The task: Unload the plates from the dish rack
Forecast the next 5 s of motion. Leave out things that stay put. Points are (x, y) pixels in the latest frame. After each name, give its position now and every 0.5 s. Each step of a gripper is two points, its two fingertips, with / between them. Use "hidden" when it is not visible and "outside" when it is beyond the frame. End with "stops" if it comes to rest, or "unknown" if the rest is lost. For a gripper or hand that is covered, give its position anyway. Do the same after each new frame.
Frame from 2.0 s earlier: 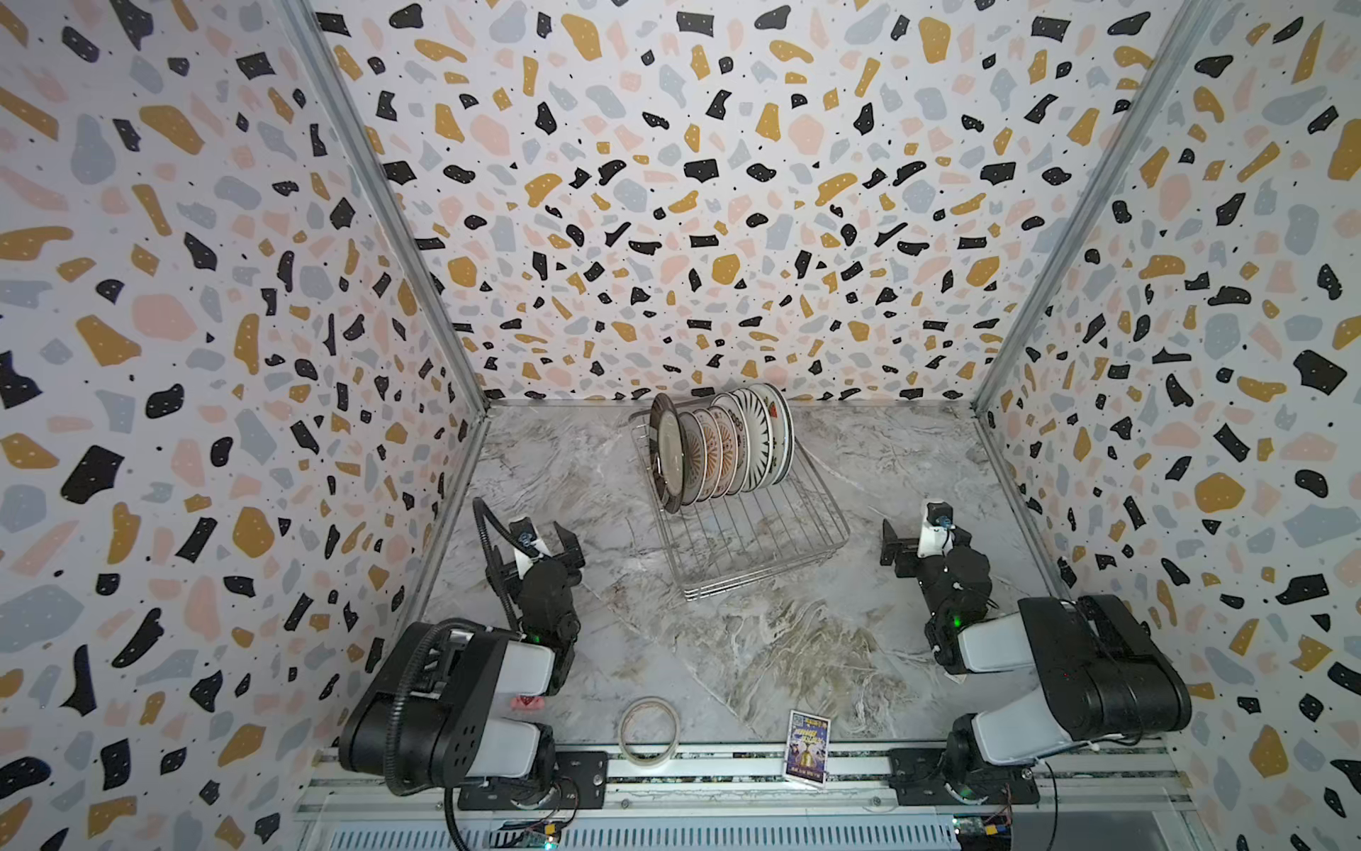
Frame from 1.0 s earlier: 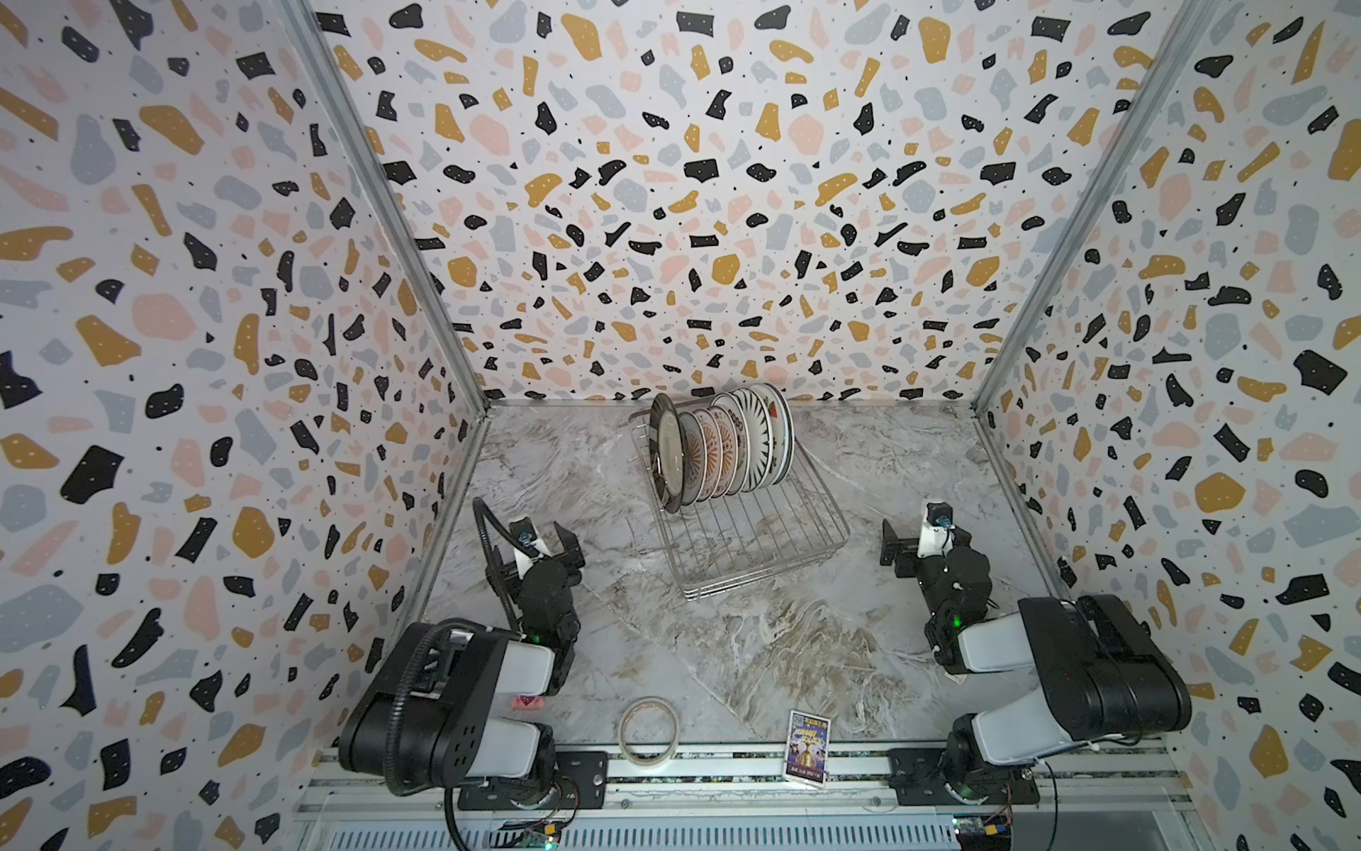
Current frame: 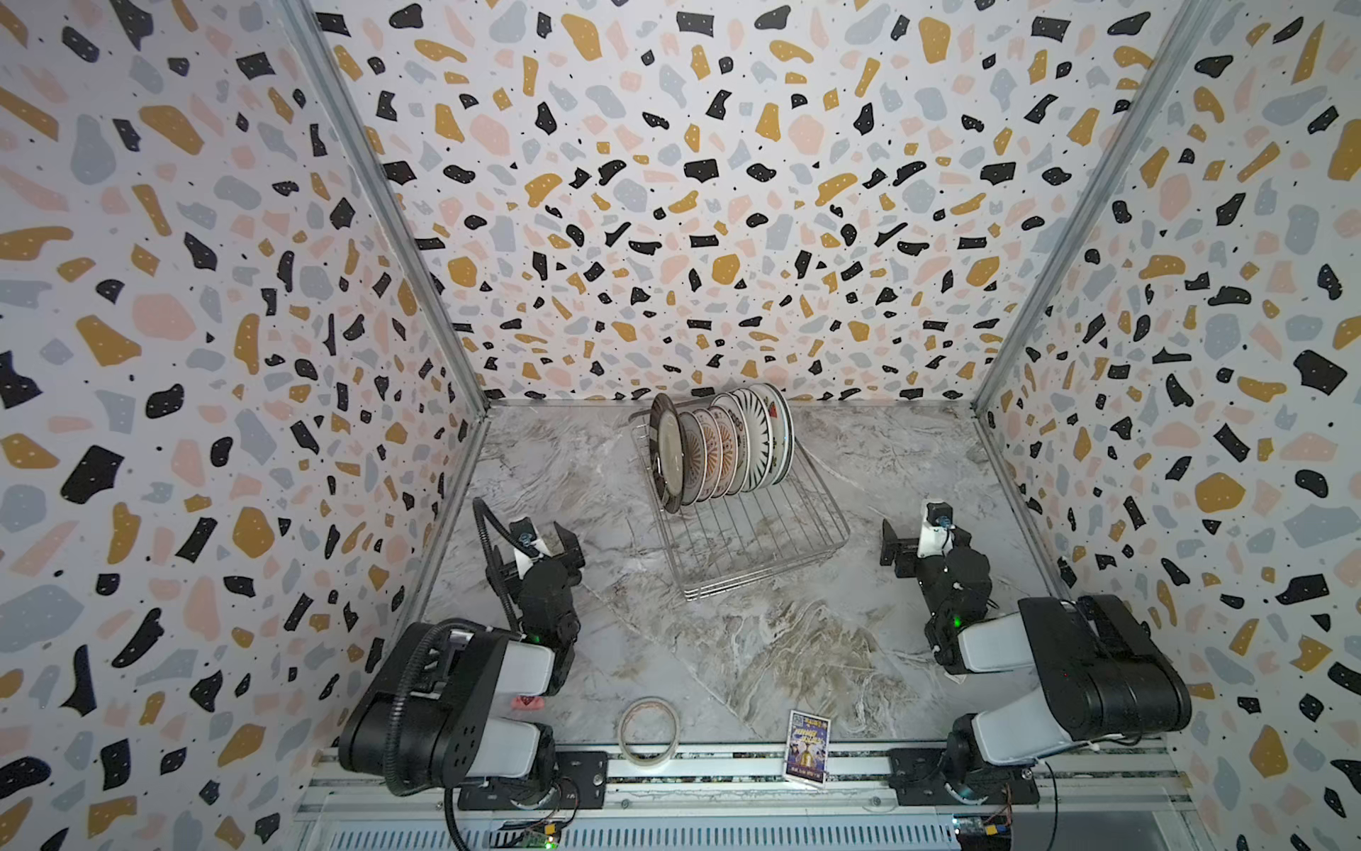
robot's left gripper: (497, 547)/(553, 525) (491, 534)/(550, 512) (503, 521)/(550, 501) (542, 505)/(577, 492) (538, 494)/(568, 480) (563, 479)/(595, 468) (565, 479)/(601, 471) (574, 485)/(611, 477) (574, 493)/(611, 482) (577, 496)/(612, 484) (582, 502)/(616, 489)
robot's right gripper: (885, 523)/(938, 521) (891, 515)/(946, 512) (917, 494)/(971, 493) (908, 497)/(942, 491) (870, 472)/(901, 467) (741, 445)/(789, 431) (696, 452)/(745, 433) (664, 451)/(687, 442) (674, 436)/(686, 432) stops

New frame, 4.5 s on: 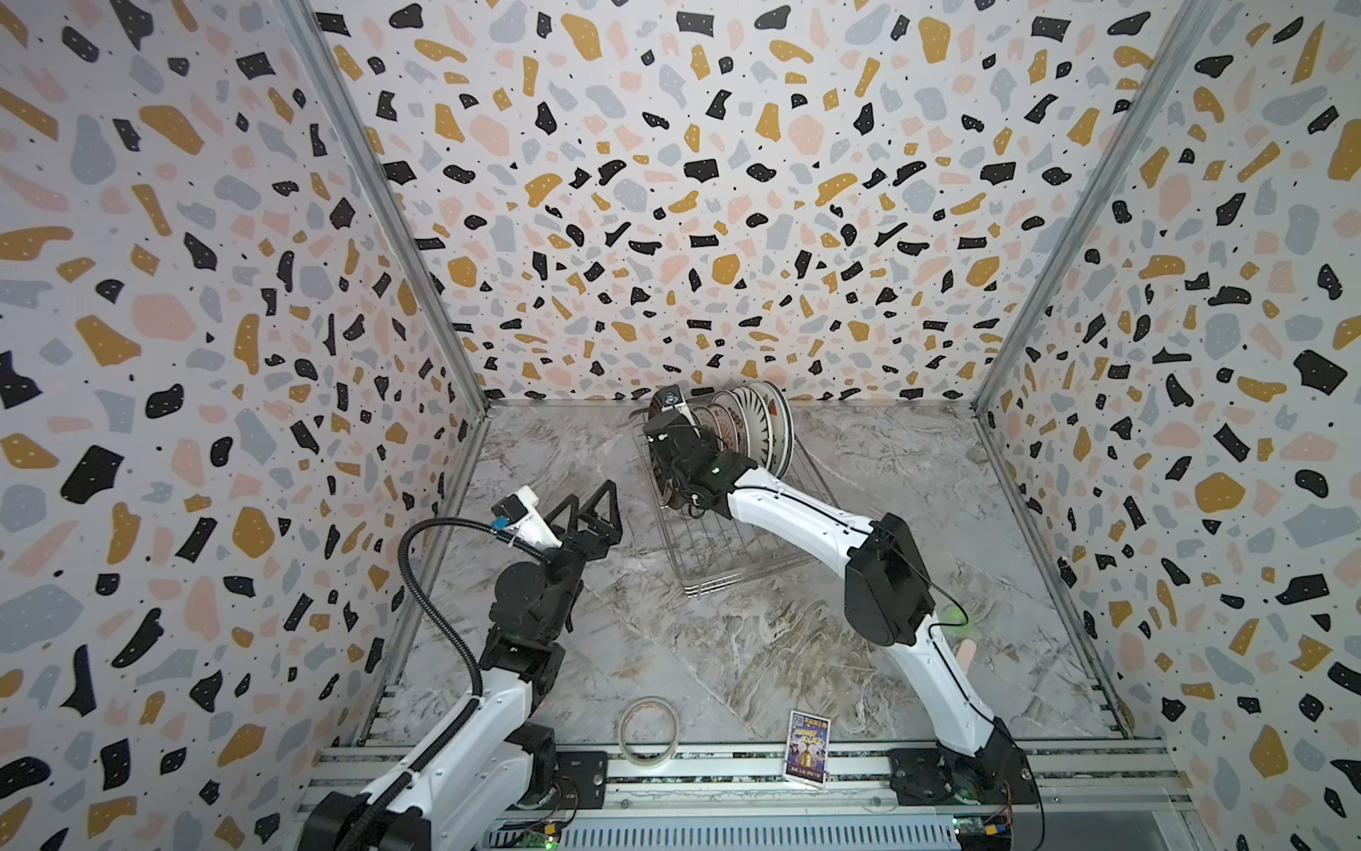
cream plate with dark patterned rim: (666, 451) (668, 455) (671, 460) (676, 457) (689, 454) (721, 461) (758, 470) (767, 476) (766, 481) stops
robot's left gripper: (577, 496)/(612, 484) (582, 502)/(616, 489) (583, 504)/(615, 491) (587, 503)/(619, 491) (593, 504)/(626, 494) (630, 500)/(667, 497) (685, 493)/(715, 499) (724, 497)/(744, 501) (729, 499)/(735, 500) (730, 499)/(732, 498) (721, 503)/(724, 502)
robot's right gripper: (682, 434)/(691, 432) (679, 436)/(686, 434) (676, 437)/(682, 434) (686, 435)/(692, 432) (703, 434)/(708, 431) (770, 428)/(775, 427) (819, 449)/(822, 450) (810, 453)/(811, 452) stops

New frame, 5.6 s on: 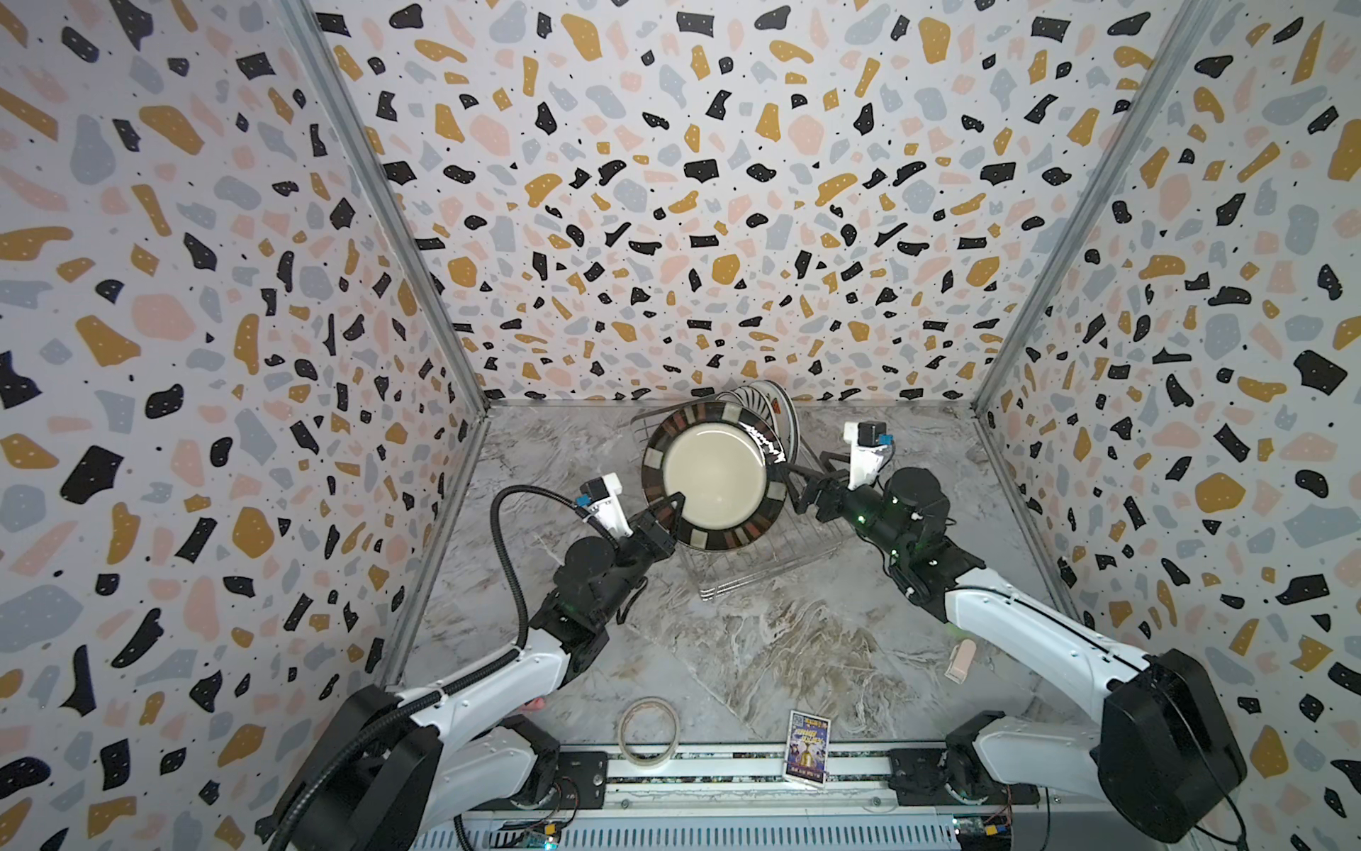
cream plate with dark patterned rim: (715, 474) (630, 476) (568, 494) (567, 507) (580, 516) (578, 508) (581, 496) stops
robot's left gripper: (678, 496)/(681, 495) (586, 501)/(588, 499) (540, 528)/(542, 524) (551, 549)/(553, 545) (562, 546)/(563, 542) (562, 538)/(564, 534) (561, 525)/(563, 516) (560, 523)/(564, 508) (555, 528)/(563, 501) (527, 534)/(540, 490) (514, 532)/(534, 487)
robot's right gripper: (781, 465)/(820, 456) (736, 484)/(779, 460) (686, 495)/(727, 466) (660, 515)/(697, 482) (654, 521)/(689, 484) (649, 522)/(683, 487) (645, 520)/(679, 486) (644, 511)/(680, 477) (646, 510)/(682, 477) (657, 502)/(695, 469) (738, 455)/(784, 441)

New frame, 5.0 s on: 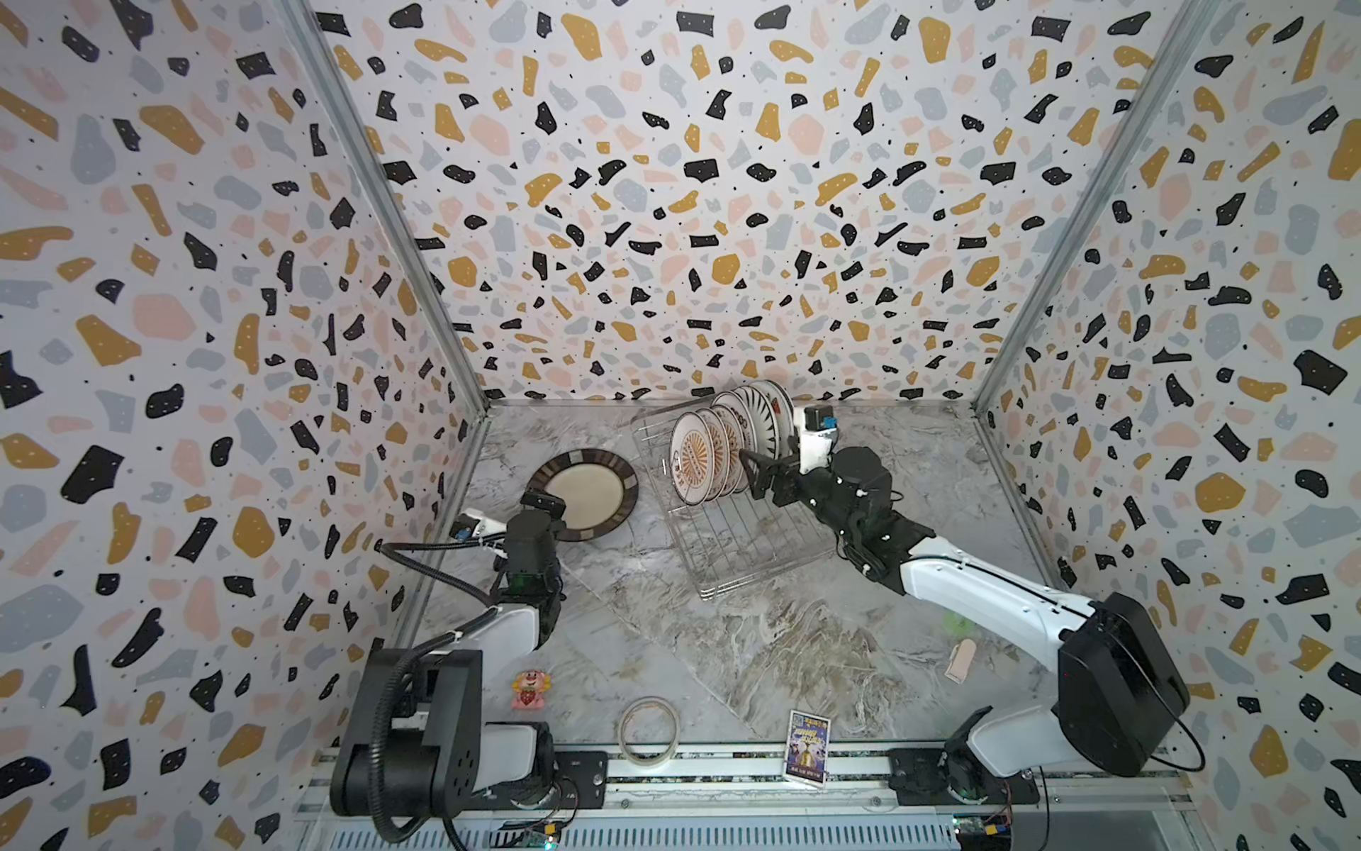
white plate with dark radial stripes: (759, 434) (759, 434) (759, 434) (759, 434) (759, 434) (759, 434) (759, 434) (760, 434) (761, 434) (770, 432) (787, 442)
robot's left gripper: (514, 532)/(534, 487) (581, 492)/(620, 462) (645, 469)/(686, 464) (685, 478)/(726, 484) (695, 479)/(736, 486) (701, 481)/(741, 487) (698, 477)/(737, 483) stops
robot's right gripper: (737, 455)/(784, 442) (759, 441)/(806, 431) (756, 421)/(796, 412) (762, 413)/(782, 410) (764, 420)/(777, 418) (760, 421)/(770, 419) (760, 422)/(768, 420) (760, 422)/(766, 421) (763, 421)/(769, 420) (782, 414)/(788, 412) (804, 426)/(812, 425)

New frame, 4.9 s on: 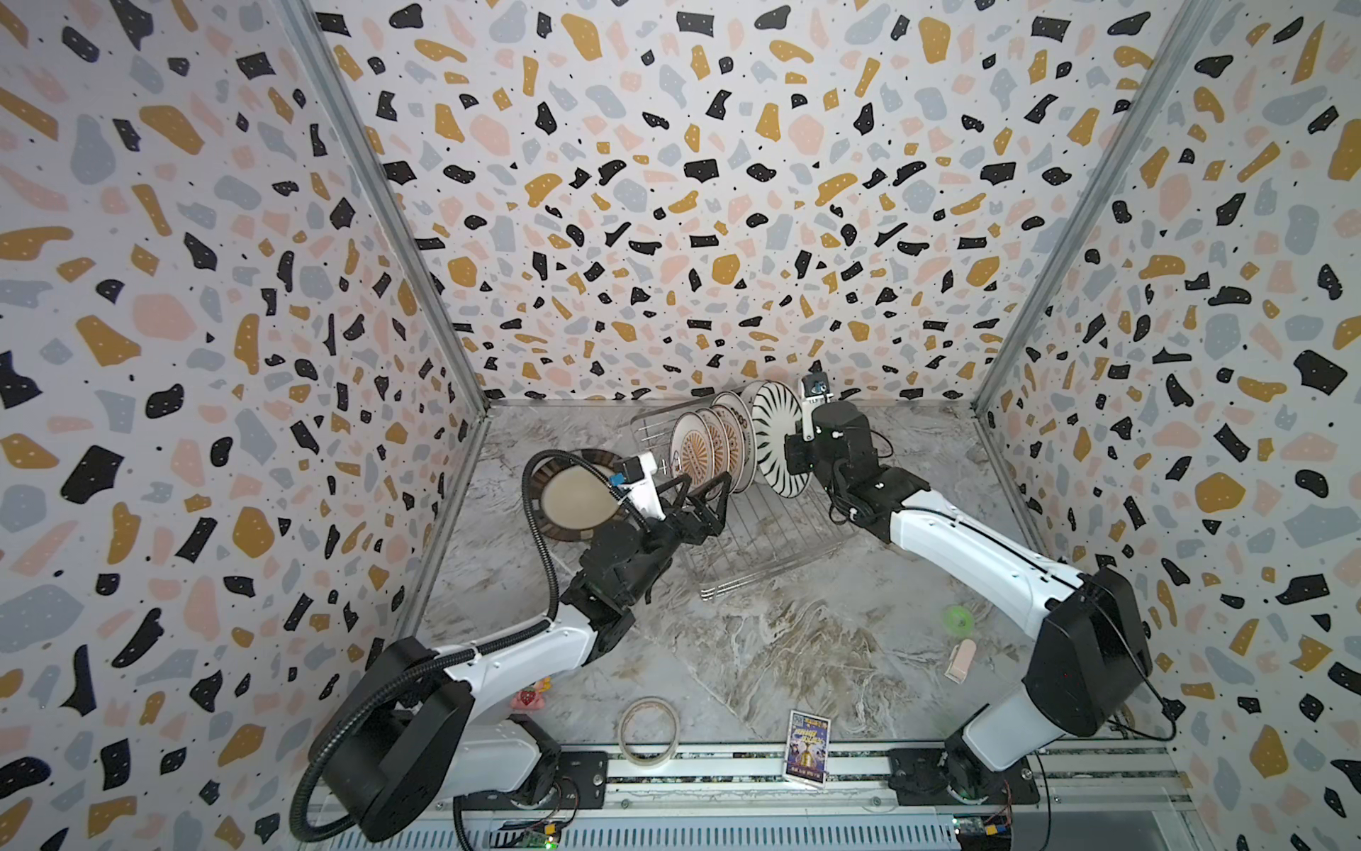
white plate with dark radial stripes: (780, 440) (806, 445) (814, 462) (796, 473) (785, 479) (776, 492) (774, 495) (772, 496) (772, 498) (731, 483) (664, 472)
robot's left gripper: (691, 476)/(729, 476) (691, 480)/(726, 482) (699, 491)/(735, 505) (696, 491)/(730, 513) (708, 496)/(736, 515) (721, 493)/(734, 504) (736, 504)/(740, 507) (737, 504)/(739, 505) (735, 507)/(738, 508) (702, 496)/(705, 496) (637, 494)/(639, 493)
robot's right gripper: (797, 423)/(804, 422) (830, 433)/(838, 432) (845, 452)/(851, 451) (833, 455)/(837, 454) (824, 463)/(826, 461) (815, 470)/(817, 467) (810, 472)/(811, 470) (807, 472)/(808, 469) (798, 481)/(805, 466) (795, 477)/(813, 462) (768, 493)/(795, 460)

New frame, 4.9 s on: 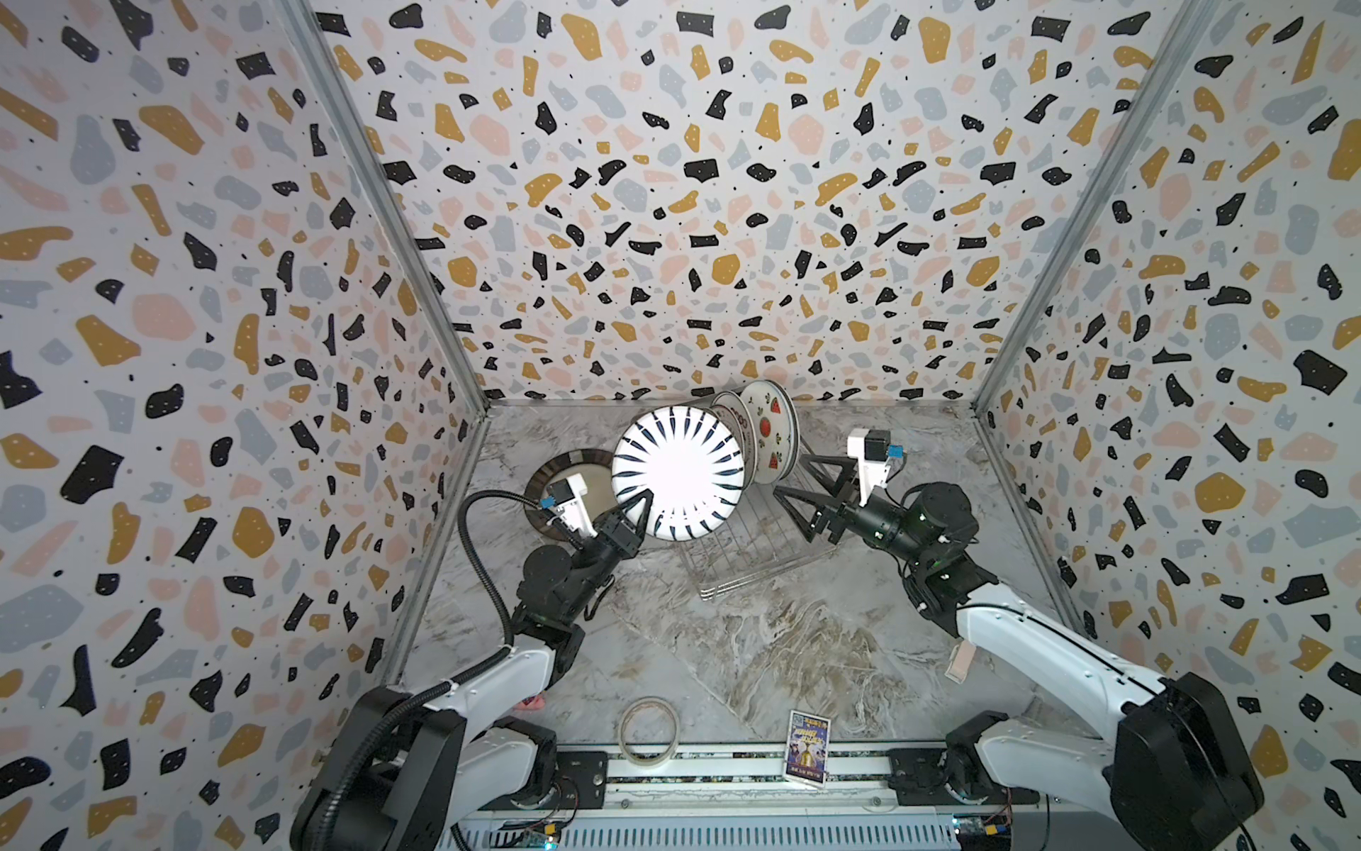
white plate with dark radial stripes: (678, 472) (608, 472) (572, 492) (567, 504) (566, 507) (572, 501) stops
robot's left gripper: (650, 494)/(653, 493) (587, 503)/(589, 500) (555, 524)/(557, 520) (547, 541)/(548, 536) (553, 534)/(553, 529) (560, 530)/(561, 524) (565, 523)/(565, 515) (556, 529)/(557, 515) (551, 527)/(553, 513) (541, 527)/(544, 513) (538, 524)/(540, 513)
robot's right gripper: (776, 489)/(801, 460) (713, 510)/(745, 472) (654, 515)/(688, 474) (637, 524)/(670, 484) stops

